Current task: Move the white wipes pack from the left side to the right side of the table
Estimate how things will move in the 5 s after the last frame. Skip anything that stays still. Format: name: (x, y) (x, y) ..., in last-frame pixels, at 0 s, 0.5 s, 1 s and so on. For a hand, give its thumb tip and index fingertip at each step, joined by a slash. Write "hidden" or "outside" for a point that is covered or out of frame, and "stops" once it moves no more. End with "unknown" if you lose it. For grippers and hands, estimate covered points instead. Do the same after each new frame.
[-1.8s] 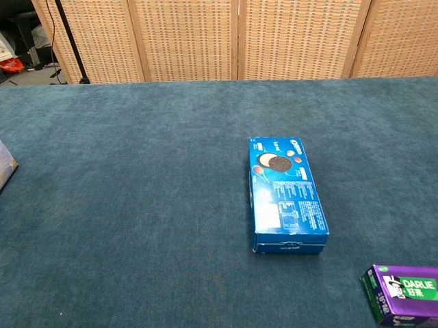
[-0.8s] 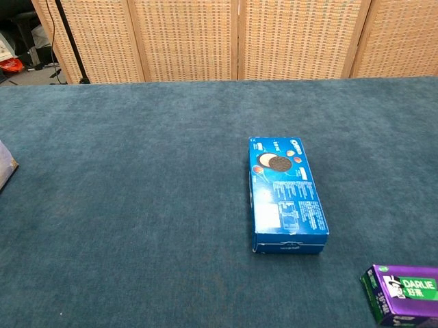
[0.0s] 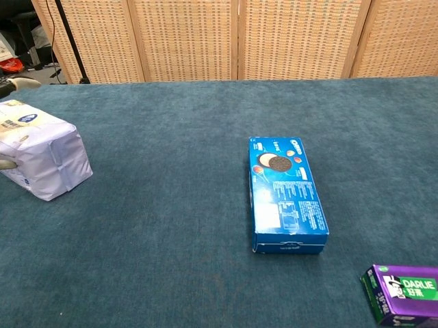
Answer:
white wipes pack: (38, 148) (52, 138) (56, 135) (56, 135) (56, 135) (94, 130) (138, 125) (152, 124) (153, 124) (153, 124) (158, 122)
left robot hand: (16, 165)/(40, 84) (60, 146)/(83, 71) outside outside outside (62, 108)/(73, 94) (83, 102)/(92, 87) (86, 84)/(88, 63) (89, 103)/(94, 49) (111, 133)/(125, 55) (136, 132)/(155, 63)

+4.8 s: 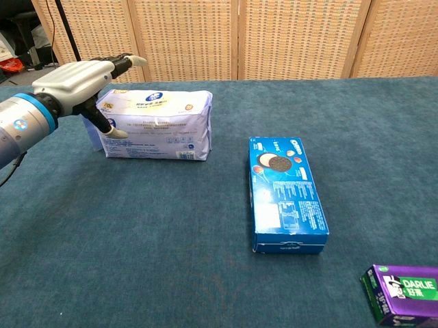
white wipes pack: (153, 124) (166, 119) (177, 112) (179, 111) (179, 111) (179, 111) (190, 111) (246, 115) (257, 115) stops
left robot hand: (127, 135)/(146, 63) (150, 126)/(169, 64) (169, 120)/(182, 56) (124, 79)/(137, 30) (26, 57)/(59, 44) (60, 83)/(79, 72) (141, 87)/(149, 77) (203, 87)/(208, 74) (174, 70)/(171, 49) (68, 56)/(47, 1) outside

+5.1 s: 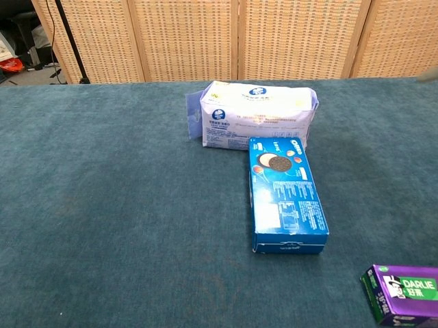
white wipes pack: (257, 115) (257, 115) (257, 115) (257, 115) (266, 116) (306, 119) (345, 122) (371, 124) (387, 135) (396, 146) (407, 163)
right robot hand: (418, 79)/(437, 27) (298, 15)/(259, 42) (205, 50)/(190, 72) (187, 84)/(180, 106) (209, 90)/(207, 112) (252, 80)/(249, 101) (304, 63)/(297, 80) (347, 54)/(339, 75) (370, 60)/(360, 84) (381, 66)/(371, 92) (393, 77)/(380, 103)

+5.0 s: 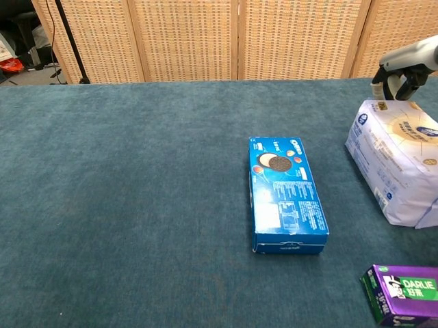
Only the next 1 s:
white wipes pack: (407, 163) (418, 182) (426, 197)
right robot hand: (393, 77)/(380, 103) (411, 85)/(395, 115) (419, 89)/(402, 123)

